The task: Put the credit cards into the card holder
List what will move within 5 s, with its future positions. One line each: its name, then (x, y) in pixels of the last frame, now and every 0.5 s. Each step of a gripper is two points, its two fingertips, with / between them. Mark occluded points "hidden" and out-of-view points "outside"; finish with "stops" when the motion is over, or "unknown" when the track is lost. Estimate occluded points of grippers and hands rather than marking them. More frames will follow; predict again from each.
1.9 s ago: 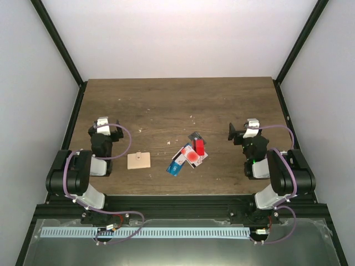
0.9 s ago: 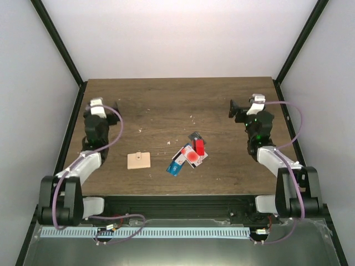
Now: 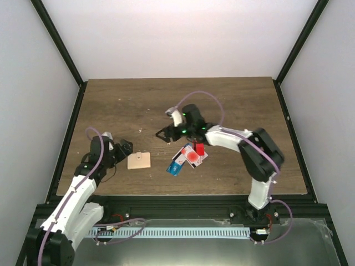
beige card holder: (139, 161) (139, 161) (139, 163) (142, 164) (143, 164) (145, 160) (148, 157) (148, 158) (146, 157) (149, 152) (153, 148)
robot's left gripper: (118, 153)/(132, 144) (132, 167)/(136, 164) (131, 171)/(135, 168) (133, 165)/(140, 161) (134, 167)/(139, 165) (139, 161)/(140, 161) (143, 157)/(144, 157) (144, 157)/(144, 157) (143, 157)/(144, 157) (145, 150)/(146, 149) (149, 146)/(149, 146)
robot's right gripper: (156, 135)/(165, 129) (142, 148)/(146, 145) (145, 163)/(148, 160) (152, 170)/(158, 168) (149, 159)/(155, 157) (150, 158)/(157, 156) (146, 157)/(154, 154) (148, 157)/(156, 155) (148, 157)/(156, 154) (167, 156)/(175, 154) (164, 149)/(173, 147)

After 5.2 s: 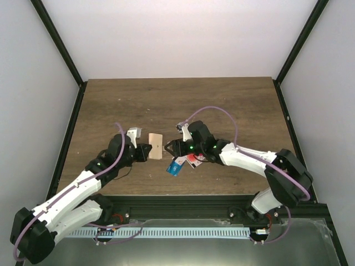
beige card holder: (155, 146) (158, 146) (158, 148) (158, 152) (160, 152) (160, 151) (160, 151) (158, 151) stops
robot's left gripper: (151, 146)/(151, 146) (153, 146)/(153, 146) (153, 146)/(154, 146) (140, 149)/(155, 148) (143, 150)/(158, 150) (146, 154)/(161, 155) (145, 149)/(159, 149) (139, 144)/(151, 144) (139, 145)/(145, 145) (140, 157)/(143, 157) (140, 156)/(148, 154)
robot's right gripper: (165, 147)/(173, 145) (166, 148)/(171, 147) (169, 148)/(169, 148) (169, 155)/(169, 155) (167, 155)/(168, 155) (168, 155)/(168, 155) (169, 155)/(170, 155) (170, 156)/(171, 156) (172, 153)/(172, 153) (170, 145)/(170, 145) (167, 141)/(172, 140)

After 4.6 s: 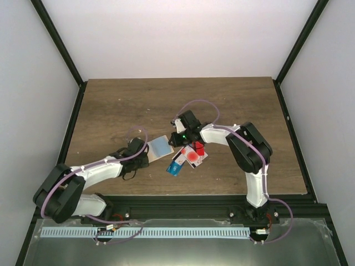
blue VIP card: (176, 166) (176, 166) (176, 166) (176, 166) (176, 166) hidden hidden hidden hidden hidden (185, 170)
robot's left gripper: (140, 159)/(144, 159) (141, 151)/(149, 150) (150, 148)/(159, 148) (162, 153)/(170, 155) (169, 166)/(179, 170) (175, 163)/(186, 170) (173, 168)/(185, 176) (167, 164)/(181, 173) (176, 168)/(184, 174) (183, 185)/(191, 192) (167, 167)/(180, 171)
robot's right gripper: (169, 143)/(170, 143) (168, 140)/(174, 139) (179, 141)/(191, 139) (189, 148)/(203, 146) (185, 157)/(196, 155) (189, 160)/(201, 159) (193, 160)/(205, 161) (194, 160)/(206, 160) (195, 160)/(206, 161) (192, 156)/(205, 157) (194, 156)/(206, 157)

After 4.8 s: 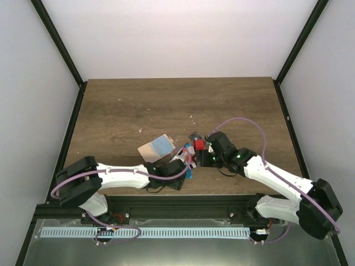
blue VIP card: (185, 170) (185, 170) (185, 170) (186, 178) (187, 194) (187, 194) (187, 194) (187, 194) (187, 194) (195, 184) (190, 163)
red card: (199, 147) (199, 147) (199, 147) (197, 156) (194, 177) (194, 177) (193, 177) (193, 177) (191, 175) (194, 168) (195, 166)
white card with red circle: (189, 158) (190, 159) (191, 159) (189, 169) (185, 190) (185, 190) (185, 190) (185, 189) (184, 188) (179, 187) (177, 186)
white card with black stripe: (181, 156) (181, 156) (181, 156) (179, 165) (175, 182) (177, 182) (181, 181) (182, 181) (180, 179) (174, 181) (172, 182)
white card with pink pattern: hidden hidden (199, 156) (201, 163) (207, 179) hidden hidden hidden hidden hidden (208, 178)
blue card with chip: (185, 152) hidden hidden hidden hidden hidden hidden hidden hidden (184, 178) (184, 178)
robot's left gripper: (170, 174)/(183, 180) (172, 154)/(183, 157) (184, 142)/(193, 145) (186, 156)/(194, 160) (184, 171)/(192, 175) (178, 176)/(185, 179) (177, 183)/(183, 186) (178, 183)/(184, 186) (179, 182)/(185, 185) (174, 171)/(180, 174) (162, 148)/(171, 149)
robot's right gripper: (193, 158)/(206, 158) (192, 154)/(203, 155) (196, 139)/(204, 140) (193, 155)/(197, 155) (195, 174)/(202, 174) (192, 187)/(202, 187) (191, 199)/(199, 200) (190, 201)/(195, 202) (191, 201)/(191, 201) (199, 191)/(199, 191) (192, 170)/(192, 170)

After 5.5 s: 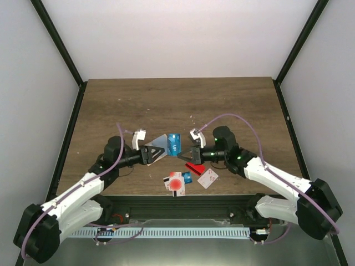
blue VIP card: (174, 145) (172, 148) (171, 149) (164, 148) (151, 149) (148, 153) (149, 155) (152, 155) (154, 155) (156, 153) (157, 152)
robot's left gripper: (159, 149)/(164, 150) (164, 148)/(165, 150) (167, 150)/(167, 150) (160, 143)/(161, 143) (147, 150)/(148, 150) (146, 154)/(146, 153) (147, 154)/(147, 154) (149, 155)/(150, 155) (151, 156)/(151, 155) (152, 154)/(153, 153) (154, 151)/(154, 151)
robot's right gripper: (178, 155)/(178, 155) (178, 159)/(178, 159) (177, 160)/(177, 160) (174, 152)/(178, 151) (173, 140)/(183, 138) (164, 139)/(174, 135) (171, 139)/(171, 139) (175, 145)/(175, 145) stops

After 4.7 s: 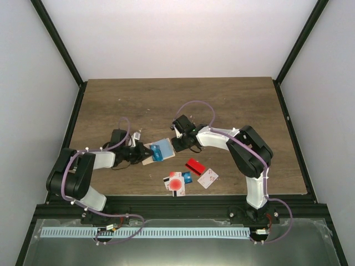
blue VIP card: (156, 153) (157, 151) (158, 149) (159, 148) (161, 148) stops
robot's left gripper: (153, 152)/(153, 152) (154, 151)/(154, 151) (154, 149)/(155, 148) (156, 147)/(156, 147) (158, 148)/(158, 148) (159, 148)/(160, 147) (153, 149)/(159, 146) (151, 149)/(152, 149) (156, 149)/(156, 149) stops
robot's right gripper: (176, 146)/(176, 145) (175, 146)/(176, 145) (175, 146)/(176, 146) (175, 146)/(175, 146) (174, 146)/(175, 146) (174, 146)/(175, 146) (175, 146)/(175, 146) (170, 145)/(179, 142) (161, 139)/(170, 137) (160, 146)/(168, 145) (162, 146)/(170, 145)

